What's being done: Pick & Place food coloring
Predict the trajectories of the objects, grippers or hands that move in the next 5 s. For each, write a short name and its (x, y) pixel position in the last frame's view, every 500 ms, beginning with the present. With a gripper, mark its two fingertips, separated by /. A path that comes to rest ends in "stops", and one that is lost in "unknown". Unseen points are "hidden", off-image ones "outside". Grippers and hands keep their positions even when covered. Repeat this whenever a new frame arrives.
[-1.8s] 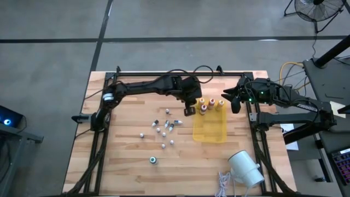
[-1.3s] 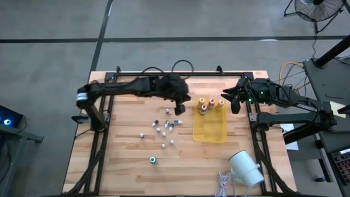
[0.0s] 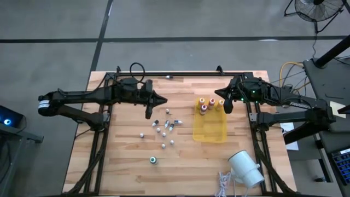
robot's left gripper: (168, 102)/(168, 102) (164, 116)/(164, 116) (162, 124)/(159, 132) (156, 143)/(152, 151) (157, 151)/(152, 159) (156, 155)/(150, 162) (157, 159)/(151, 166) (158, 157)/(153, 164) (158, 158)/(152, 165) (156, 158)/(151, 164) (155, 159)/(152, 162)

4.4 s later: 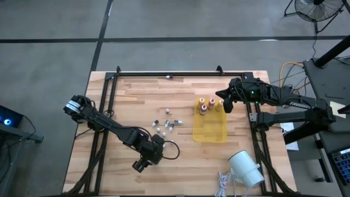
green-capped food coloring bottle: (154, 160) hidden (155, 155) (168, 134) (177, 120) (186, 114) (193, 112) (197, 112) (201, 112) (206, 109) (208, 101)
robot's left gripper: (157, 158)/(152, 165) (155, 159)/(152, 163) (156, 152)/(154, 156) (169, 131)/(168, 134) (176, 115)/(176, 119) (185, 110)/(185, 114) (196, 107)/(195, 110) (197, 108)/(196, 112) (201, 109)/(201, 112) (205, 105)/(205, 108) (208, 99)/(208, 103)
robot's right gripper: (215, 93)/(215, 93) (215, 93)/(215, 93) (215, 93)/(215, 93) (219, 88)/(219, 88) (230, 85)/(230, 85) (230, 85)/(230, 85) stops

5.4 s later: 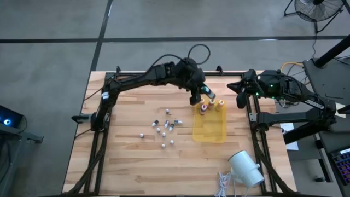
green-capped food coloring bottle: (208, 92) (207, 91) (205, 90) (205, 90) (204, 91) (205, 92) (205, 92) (210, 93) (216, 95) (220, 100) (220, 105)
pale paper note: (338, 109) (338, 109) (338, 109) (338, 109) (338, 109) (340, 122) (342, 134) hidden hidden hidden hidden
robot's left gripper: (206, 88)/(207, 91) (206, 84)/(206, 87) (203, 86)/(204, 89) (204, 87)/(204, 91) (203, 88)/(203, 91) (203, 89)/(204, 92) (203, 88)/(204, 93) (201, 91)/(201, 96) (198, 86)/(199, 93) (196, 81)/(197, 87) (193, 78)/(195, 84)
robot's right gripper: (227, 86)/(227, 86) (218, 94)/(220, 88) (209, 96)/(213, 86) (202, 98)/(204, 88) (201, 98)/(203, 89) (203, 96)/(204, 91) (203, 97)/(204, 92) (208, 94)/(210, 90) (217, 93)/(219, 90) (218, 101)/(220, 98) (219, 105)/(220, 102)

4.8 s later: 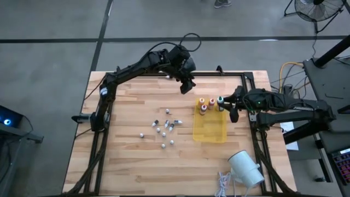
green-capped food coloring bottle: (220, 104) (220, 106) (218, 107) (217, 108) (216, 109) (216, 109) (215, 108) (212, 106) (209, 103) (211, 96) (215, 87)
robot's left gripper: (193, 79)/(195, 85) (193, 77)/(195, 83) (192, 76)/(194, 81) (191, 75)/(194, 81) (191, 75)/(194, 80) (191, 75)/(194, 80) (191, 75)/(194, 80) (194, 81)/(195, 87) (194, 84)/(195, 90) (199, 85)/(200, 90) (206, 84)/(206, 90)
robot's right gripper: (219, 104)/(220, 101) (219, 107)/(220, 103) (216, 108)/(217, 104) (215, 110)/(217, 106) (215, 109)/(216, 106) (215, 110)/(216, 107) (213, 110)/(215, 106) (211, 107)/(213, 103) (207, 105)/(208, 101) (211, 96)/(212, 92) (215, 87)/(216, 83)

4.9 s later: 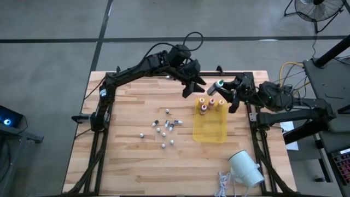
green-capped food coloring bottle: (215, 88) (214, 87) (212, 86) (211, 85) (210, 85) (210, 86) (210, 87) (209, 88) stops
robot's left gripper: (205, 85)/(205, 91) (209, 86)/(208, 92) (210, 88)/(210, 94) (210, 89)/(210, 93) (210, 89)/(210, 93) (209, 90)/(209, 94) (207, 91)/(207, 95) stops
robot's right gripper: (215, 88)/(216, 84) (213, 86)/(214, 82) (210, 86)/(211, 82) (211, 85)/(212, 82) (211, 85)/(212, 81) (212, 87)/(214, 80) (213, 87)/(215, 80) (215, 89)/(217, 81) (212, 90)/(212, 82) (213, 91)/(213, 82) (209, 93)/(209, 85)

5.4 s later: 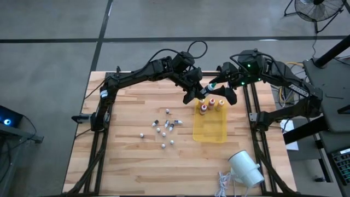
green-capped food coloring bottle: (207, 90) (207, 90) (207, 90) (207, 90) (210, 95) (214, 102) (215, 107) (214, 109) hidden hidden hidden
robot's left gripper: (206, 94)/(205, 98) (206, 94)/(205, 98) (206, 94)/(205, 98) (206, 94)/(205, 98) (205, 91)/(205, 98) (202, 85)/(202, 92) (201, 82)/(202, 90) stops
robot's right gripper: (209, 93)/(209, 84) (210, 91)/(210, 85) (209, 91)/(209, 87) (209, 91)/(209, 87) (212, 94)/(212, 91) (216, 102)/(216, 98) (215, 107)/(216, 104) (212, 110)/(214, 107) (213, 111)/(215, 108) stops

